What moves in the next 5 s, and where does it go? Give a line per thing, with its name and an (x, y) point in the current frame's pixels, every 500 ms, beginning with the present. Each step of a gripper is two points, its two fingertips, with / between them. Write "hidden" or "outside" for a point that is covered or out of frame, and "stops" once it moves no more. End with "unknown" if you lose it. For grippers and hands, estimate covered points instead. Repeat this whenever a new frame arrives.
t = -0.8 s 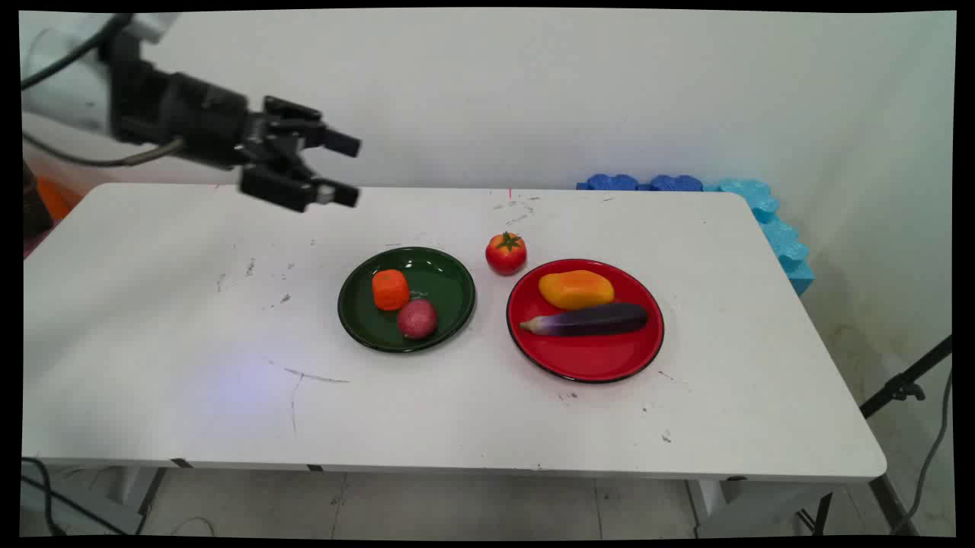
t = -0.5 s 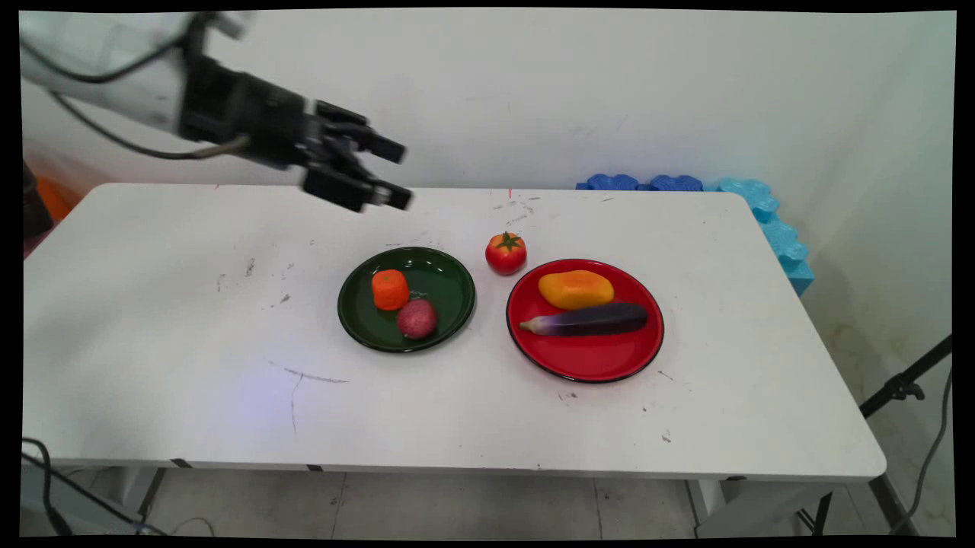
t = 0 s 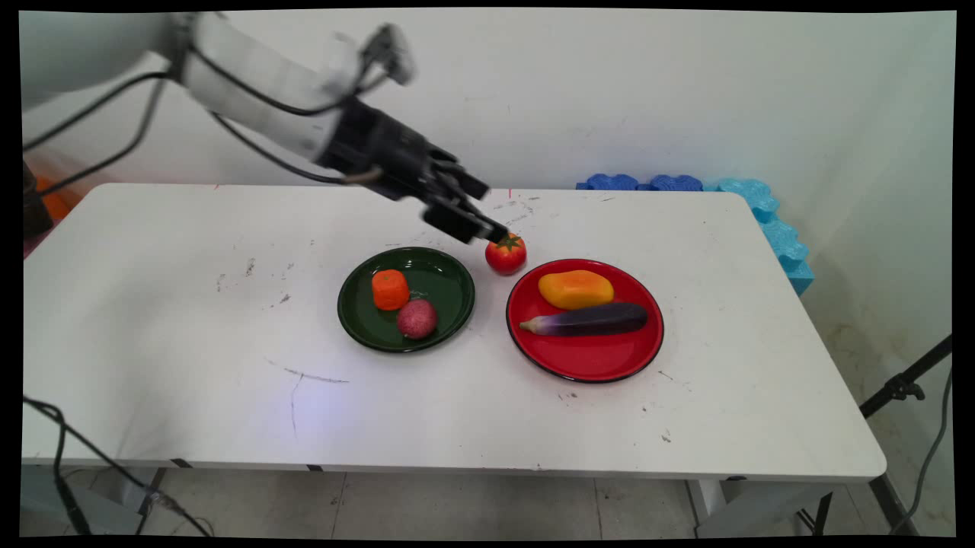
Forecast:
purple eggplant: (588, 320) (588, 320) (588, 320) (588, 320) (588, 320) (590, 325) (594, 330) (588, 325) (575, 315) (554, 314) (517, 338)
black two-finger gripper: (506, 236)/(486, 192) (553, 267)/(533, 223) (574, 296)/(556, 252) (579, 320)/(569, 278) (587, 343)/(577, 297) (586, 349)/(579, 312) (584, 347)/(579, 319) (573, 340)/(571, 315) (557, 332)/(557, 305) (531, 333)/(535, 304) (489, 358)/(499, 327)

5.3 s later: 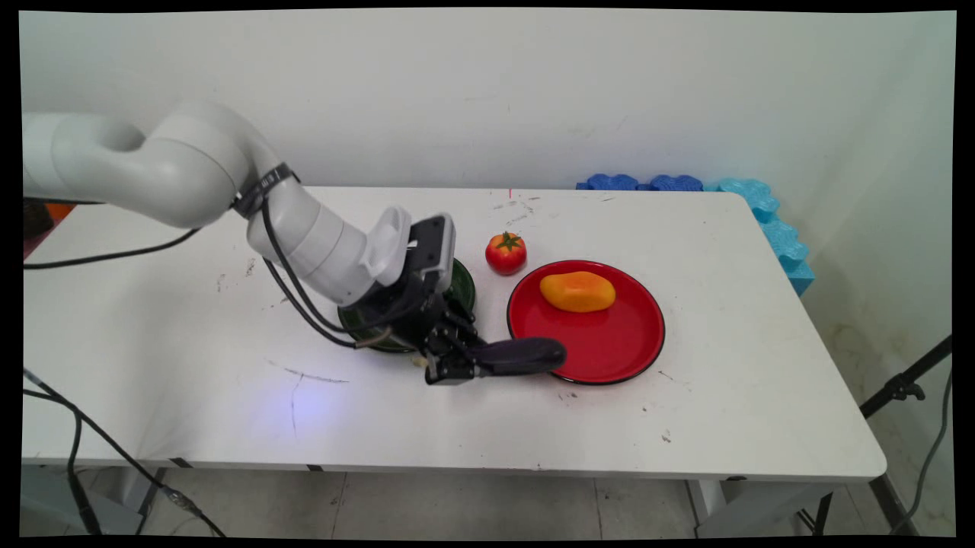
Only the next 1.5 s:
purple eggplant: (495, 358) (491, 383) (492, 401) (492, 417)
black two-finger gripper: (465, 378)/(477, 346) (462, 400)/(475, 370) (462, 418)/(477, 387) (471, 439)/(487, 385)

